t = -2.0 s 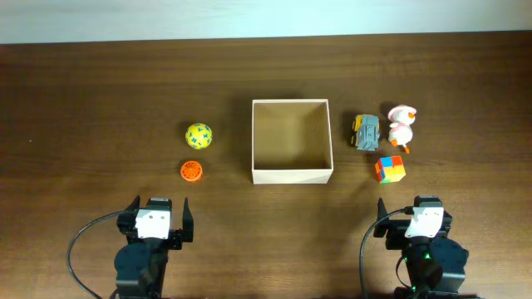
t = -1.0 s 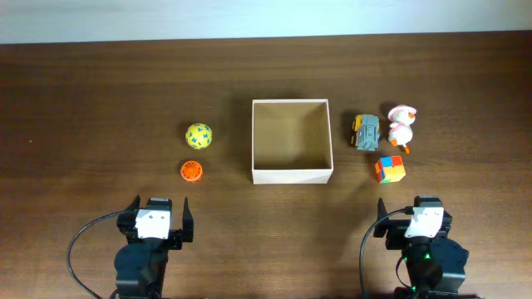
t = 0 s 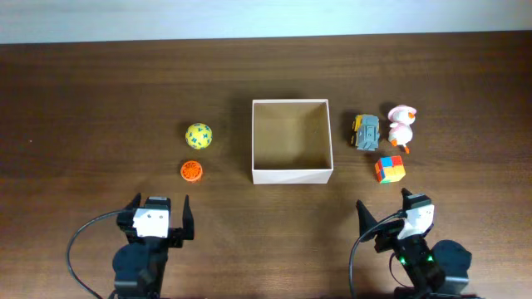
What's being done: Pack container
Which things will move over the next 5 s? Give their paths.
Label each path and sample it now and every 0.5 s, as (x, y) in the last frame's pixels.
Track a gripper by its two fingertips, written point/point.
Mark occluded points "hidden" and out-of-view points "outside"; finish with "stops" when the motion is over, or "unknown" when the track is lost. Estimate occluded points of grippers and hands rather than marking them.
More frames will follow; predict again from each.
grey and yellow toy truck: (366, 132) (366, 132) (366, 132) (366, 132) (359, 129) (325, 117) (294, 112) (279, 135) (291, 134) (311, 134) (308, 139)
robot's left gripper: (140, 194)/(185, 197) (125, 154)/(173, 155) (126, 124)/(166, 121) (125, 130)/(165, 126) stops
robot's right gripper: (360, 202)/(399, 191) (378, 163)/(419, 164) (373, 119)/(406, 126) (350, 127)/(382, 131) (356, 135)/(378, 138) (358, 102)/(375, 104) (281, 120)/(297, 118) (270, 135)/(285, 134) (289, 136)/(304, 135) (299, 131)/(325, 129) (321, 100)/(359, 99)

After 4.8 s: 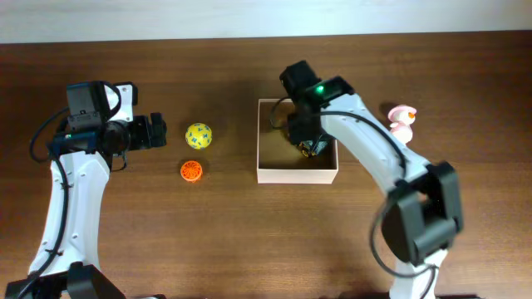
pink and white toy duck: (402, 128) (402, 128) (393, 118) (381, 103) (362, 97) (313, 123) (278, 142) stops
multicoloured puzzle cube: hidden (390, 169) (390, 169) (390, 169) (390, 169) (390, 169) (390, 169) (390, 170) (389, 170) (389, 171) (387, 149)
robot's right gripper: (301, 133)/(332, 129) (387, 83)/(426, 91) (380, 124)/(411, 131) (394, 135)/(396, 135) (349, 102)/(350, 102) (278, 137)/(279, 137) (278, 138)/(303, 130) (379, 110)/(422, 114) (376, 157)/(411, 165) (378, 169)/(397, 172) (368, 135)/(386, 137)

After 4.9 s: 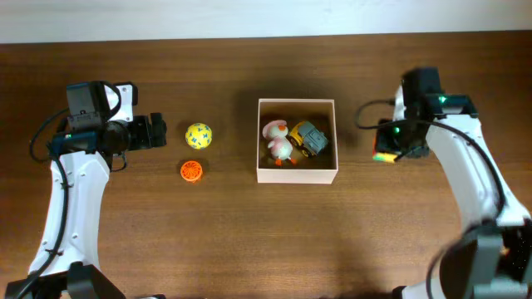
multicoloured puzzle cube: (387, 149) hidden hidden hidden (320, 162) stops
yellow ball with blue marks: (199, 135) (199, 135) (199, 135) (199, 135) (199, 135) (199, 135) (198, 136) (206, 133) (241, 120) (266, 126) (275, 150)
robot's left gripper: (125, 130)/(165, 126) (125, 130)/(165, 126) (125, 130)/(165, 126) (125, 130)/(165, 126) (133, 118)/(172, 115) (171, 107)/(208, 112) (179, 132)/(210, 136) (194, 138)/(200, 139) (232, 95)/(241, 98) (269, 130)/(282, 135) (263, 137)/(293, 149)
robot's right gripper: (375, 144)/(393, 147) (304, 135)/(322, 133) (302, 155)/(321, 153) (303, 145)/(332, 141) (372, 107)/(423, 114) (409, 125)/(456, 142) stops

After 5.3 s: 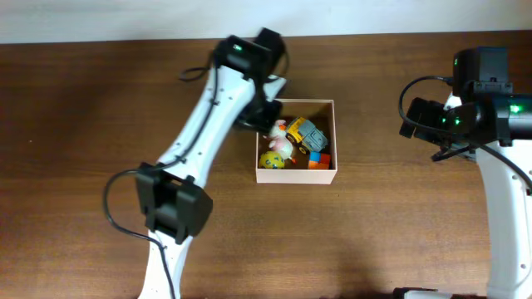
round orange slice toy: hidden (191, 170) (192, 171) (191, 177) (190, 179) (190, 178) (189, 178) hidden (295, 162) stops
robot's left gripper: (253, 129)/(270, 135) (180, 131)/(200, 131) (184, 162)/(203, 161) (183, 176)/(202, 175) (179, 181)/(203, 180) (182, 184)/(200, 184) (184, 161)/(203, 161) (266, 111)/(286, 118) (278, 148)/(311, 165) (204, 87)/(248, 94) (125, 91)/(171, 79)

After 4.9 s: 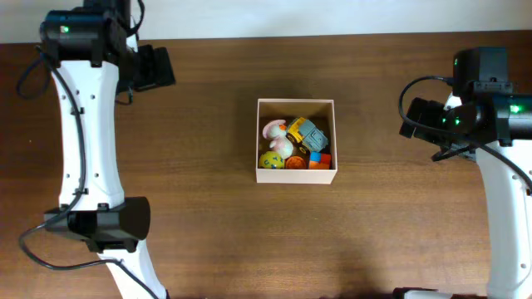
robot's left gripper: (126, 91)/(172, 79) (126, 91)/(172, 79) (126, 92)/(172, 79) (126, 92)/(172, 80) (126, 92)/(172, 80) (126, 92)/(172, 80) (94, 39)/(149, 35) (106, 146)/(159, 148) (130, 199)/(176, 201) stops
robot's right gripper: (408, 125)/(455, 142) (416, 126)/(465, 144) (438, 132)/(494, 144) (380, 189)/(422, 191) (375, 193)/(415, 195) stops

